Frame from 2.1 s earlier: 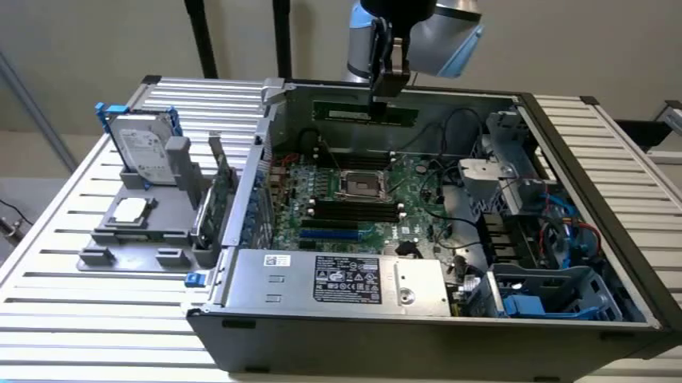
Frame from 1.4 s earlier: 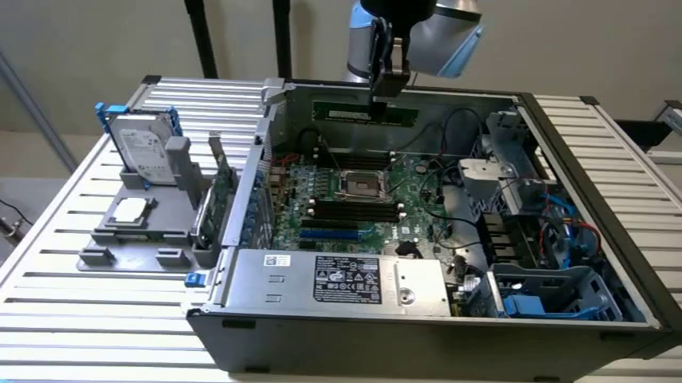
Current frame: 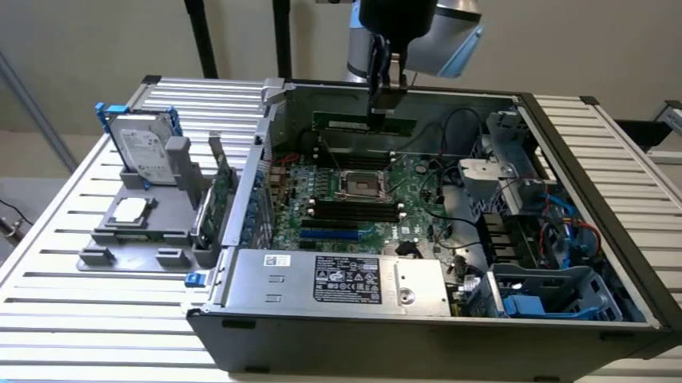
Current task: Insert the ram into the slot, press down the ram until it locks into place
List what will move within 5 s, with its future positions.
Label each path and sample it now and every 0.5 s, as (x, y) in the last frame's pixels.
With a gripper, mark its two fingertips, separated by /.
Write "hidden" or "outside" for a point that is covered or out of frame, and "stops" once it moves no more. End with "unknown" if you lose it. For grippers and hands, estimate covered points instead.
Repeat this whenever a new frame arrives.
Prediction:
green RAM stick: (363, 124) (363, 130) (362, 136) (363, 141) (366, 146) (368, 151) (367, 158) (366, 164) (365, 170) (365, 175) (364, 180)
gripper: (373, 123)/(373, 125) (372, 129)/(372, 130) (371, 135)/(371, 136) (371, 140)/(372, 142) (375, 146)/(375, 147) (376, 151)/(376, 153) (375, 158)/(376, 159) (375, 165)/(375, 166) (374, 171)/(375, 173) (373, 177)/(374, 178) (371, 181)/(372, 183)

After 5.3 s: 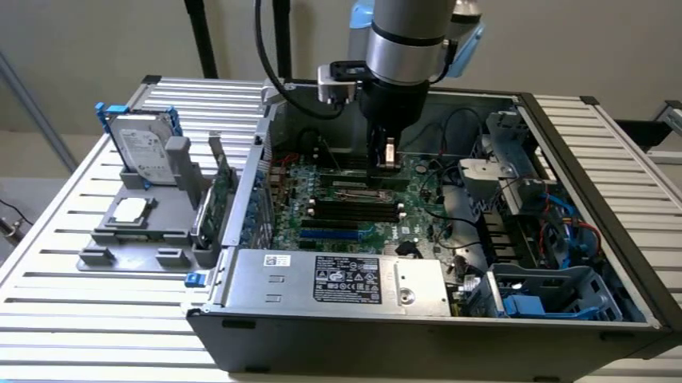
green RAM stick: (363, 183) (363, 189) (361, 194) (359, 198) (359, 201) (359, 202) (358, 203) stops
gripper: (370, 184)/(371, 186) (369, 189)/(370, 190) (367, 193)/(368, 194) (365, 197)/(365, 199) (365, 201)/(365, 203) (365, 202)/(365, 203) stops

